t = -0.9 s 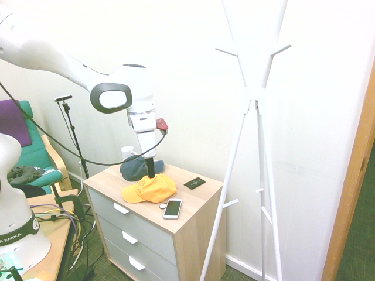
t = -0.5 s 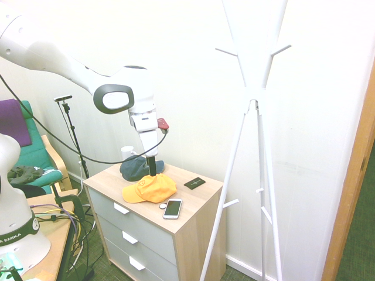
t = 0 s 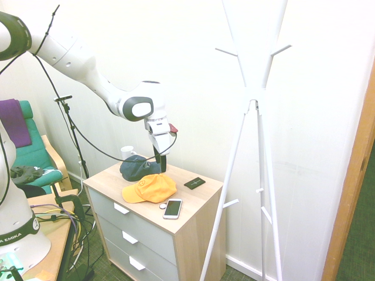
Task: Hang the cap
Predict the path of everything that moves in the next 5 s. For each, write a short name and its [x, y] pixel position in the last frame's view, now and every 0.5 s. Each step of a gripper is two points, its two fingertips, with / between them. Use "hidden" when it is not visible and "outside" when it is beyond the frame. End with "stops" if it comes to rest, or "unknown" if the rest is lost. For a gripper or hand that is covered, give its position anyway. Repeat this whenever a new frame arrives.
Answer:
yellow baseball cap: [151, 189] [151, 189] [151, 189] [151, 189] [152, 190] [152, 191] [155, 191] [166, 182] [173, 157] [174, 114] [182, 72]
gripper: [163, 169]/[158, 161] [162, 168]/[157, 161] [159, 175]/[153, 168] [163, 179]/[157, 172] [164, 180]/[159, 174] [163, 179]/[160, 177] [165, 179]/[164, 178] [168, 165]/[167, 165] [172, 138]/[171, 139] [169, 87]/[169, 89] [177, 48]/[177, 51]

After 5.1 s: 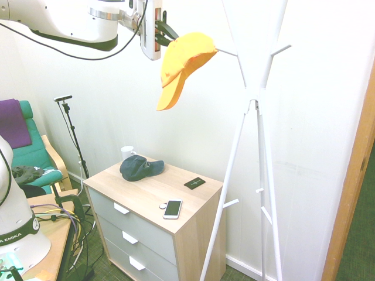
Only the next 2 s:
yellow baseball cap: [183, 64] [200, 60] [207, 66] [212, 75] [216, 82]
gripper: [178, 41]/[177, 44] [194, 28]/[193, 32] [203, 53]/[203, 56] [203, 59]/[202, 62] [200, 59]/[198, 67]

